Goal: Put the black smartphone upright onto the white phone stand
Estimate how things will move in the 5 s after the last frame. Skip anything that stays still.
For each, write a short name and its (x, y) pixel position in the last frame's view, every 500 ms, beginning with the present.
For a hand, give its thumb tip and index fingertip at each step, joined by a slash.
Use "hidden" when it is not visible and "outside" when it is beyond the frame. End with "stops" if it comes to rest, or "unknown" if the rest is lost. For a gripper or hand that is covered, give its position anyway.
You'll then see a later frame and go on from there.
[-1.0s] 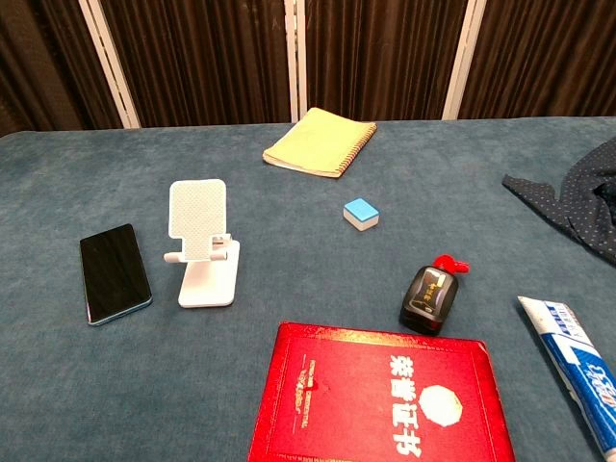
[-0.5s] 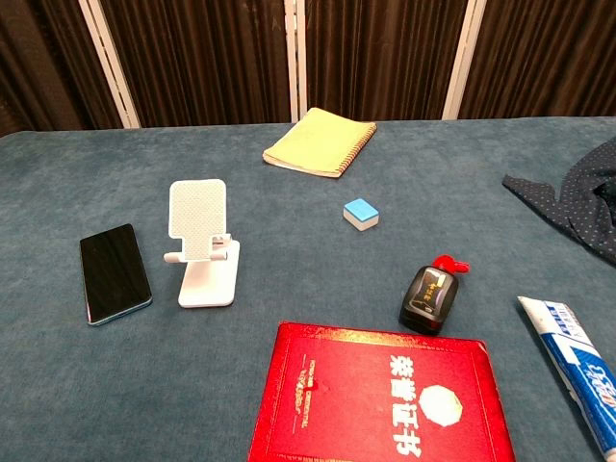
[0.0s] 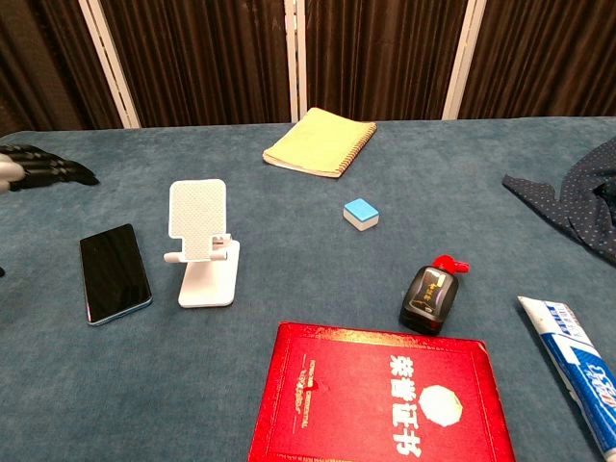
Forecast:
black smartphone: (115, 273) (115, 273) (115, 273) (107, 276) (90, 248) (120, 150) (178, 149) (198, 178) (199, 186) stops
five-fingered robot hand: (2, 273)/(92, 183) (43, 302)/(142, 244) (72, 307)/(157, 261) (78, 306)/(156, 268) (71, 291)/(131, 249) (99, 190)/(161, 153) (148, 178)/(218, 162) (166, 202)/(240, 197) (167, 209)/(244, 205) (171, 206)/(247, 201) (168, 209)/(244, 206)

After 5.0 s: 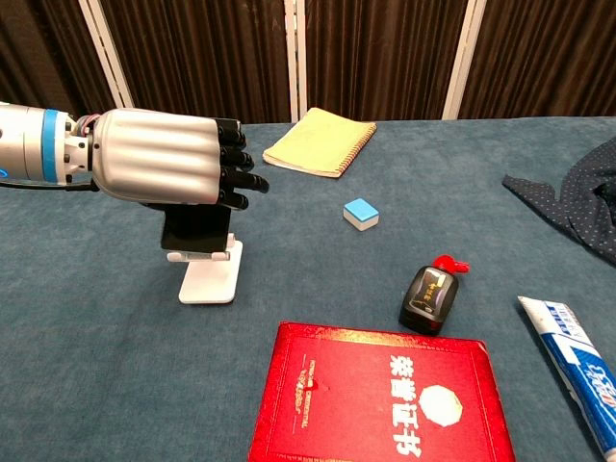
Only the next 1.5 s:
five-fingered robot hand: (168, 209)/(244, 206) (159, 197)/(246, 193) (119, 157)/(202, 106) (73, 123)/(144, 5)

